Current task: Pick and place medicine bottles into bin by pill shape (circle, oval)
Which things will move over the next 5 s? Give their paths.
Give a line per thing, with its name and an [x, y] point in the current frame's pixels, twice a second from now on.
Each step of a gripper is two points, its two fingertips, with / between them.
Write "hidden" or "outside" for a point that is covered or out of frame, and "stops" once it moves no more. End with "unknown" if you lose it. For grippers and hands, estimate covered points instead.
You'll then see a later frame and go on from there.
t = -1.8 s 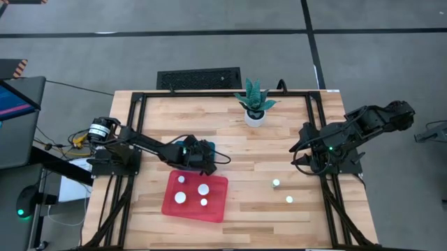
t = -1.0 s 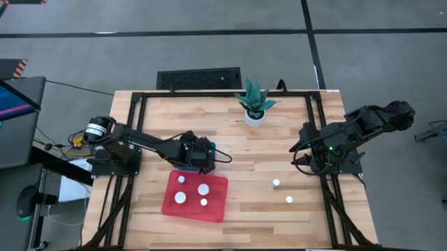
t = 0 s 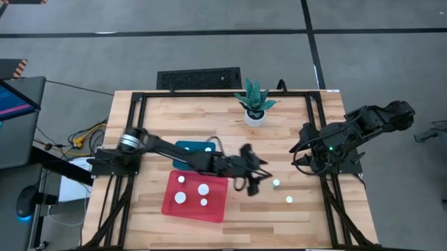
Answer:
white-capped bottle with green pills: [275, 184] hidden hidden hidden hidden hidden hidden [196, 151] hidden hidden hidden
robot's left gripper: [266, 162]/[269, 174] [282, 176]/[283, 188] [277, 177]/[278, 188] [278, 179]/[279, 185] [279, 179]/[279, 184] [257, 155]/[259, 160] [200, 144]/[204, 148] [197, 146]/[201, 150] [201, 146]/[204, 149] [200, 145]/[204, 149] [201, 143]/[208, 151]

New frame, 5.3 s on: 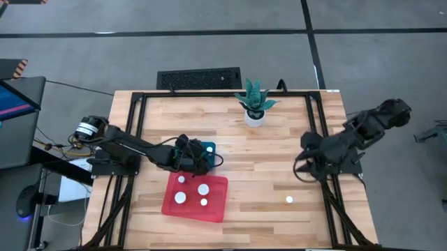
robot's left gripper: [202, 144]/[209, 152] [204, 144]/[211, 152] [216, 144]/[223, 154] [219, 147]/[224, 159] [218, 146]/[222, 159] [213, 147]/[217, 159] [209, 144]/[213, 157] [201, 136]/[206, 148] stops
robot's right gripper: [296, 171]/[296, 160] [306, 202]/[308, 190] [298, 209]/[301, 199] [284, 210]/[290, 201] [276, 203]/[282, 194] [263, 192]/[269, 184] [250, 183]/[255, 175] [283, 195]/[283, 195] [288, 208]/[288, 208] [282, 200]/[282, 200] [272, 189]/[272, 189]

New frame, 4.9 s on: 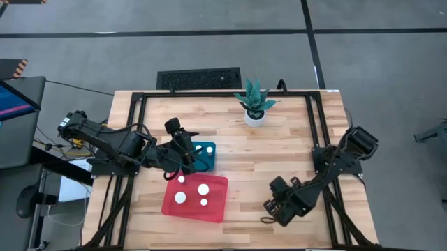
white-capped bottle with yellow pills: hidden hidden hidden [274, 184] hidden hidden hidden [248, 171] hidden hidden hidden
robot's left gripper: [199, 134]/[203, 147] [199, 134]/[203, 147] [199, 133]/[203, 146] [199, 131]/[203, 144] [198, 131]/[203, 143] [198, 131]/[202, 143] [197, 131]/[201, 143] [197, 132]/[202, 144] [223, 154]/[225, 165] [222, 156]/[223, 167] [218, 161]/[219, 173]
robot's right gripper: [274, 192]/[274, 192] [260, 182]/[260, 182] [249, 180]/[249, 180] [293, 183]/[293, 183] [281, 187]/[281, 187] [270, 182]/[270, 182] [258, 172]/[258, 172] [259, 169]/[259, 169] [267, 180]/[268, 179] [249, 179]/[252, 168] [246, 179]/[248, 169]

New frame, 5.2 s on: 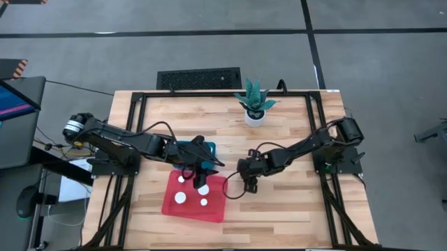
robot's left gripper: [218, 161]/[219, 172] [215, 159]/[217, 170] [216, 158]/[217, 169] [216, 158]/[217, 169] [216, 155]/[216, 167] [219, 145]/[219, 158] [224, 145]/[225, 158] [228, 147]/[228, 160] [229, 150]/[229, 160] [229, 154]/[228, 161] [229, 154]/[228, 160]
robot's right gripper: [243, 179]/[244, 169] [241, 179]/[241, 169] [248, 179]/[248, 171] [246, 177]/[246, 173] [239, 164]/[240, 159] [235, 159]/[236, 154] [233, 160]/[234, 155] [233, 160]/[234, 155] stops

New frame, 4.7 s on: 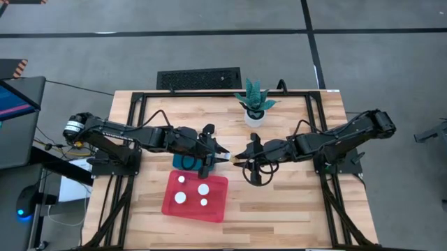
white-capped bottle with yellow pills: [232, 158] [232, 158] [207, 151] [197, 156] [194, 158] [193, 158] hidden hidden hidden [193, 158] [193, 158]
robot's left gripper: [229, 154]/[228, 161] [229, 154]/[228, 160] [209, 146]/[209, 152] [196, 153]/[197, 158] [194, 154]/[194, 159] [194, 153]/[194, 159] [194, 156]/[194, 161] [195, 153]/[196, 161] [196, 149]/[196, 159] [201, 129]/[203, 141] [183, 118]/[183, 130]
robot's right gripper: [234, 163]/[234, 158] [234, 165]/[235, 156] [242, 172]/[243, 160] [246, 178]/[248, 167] [246, 178]/[248, 167] [246, 178]/[248, 167] [247, 177]/[248, 167] [247, 177]/[249, 167] [247, 177]/[248, 166] [269, 148]/[268, 136] [310, 125]/[308, 115]

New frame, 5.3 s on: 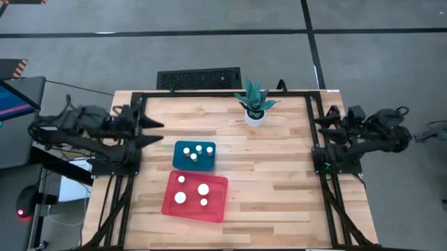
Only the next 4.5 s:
robot's left gripper: [167, 125]/[166, 136] [165, 138]/[164, 146] [169, 144]/[167, 153] [175, 149]/[173, 158] stops
robot's right gripper: [317, 128]/[313, 120] [300, 135]/[298, 128] [287, 146]/[284, 137] [282, 149]/[281, 140] [280, 153]/[279, 144] stops

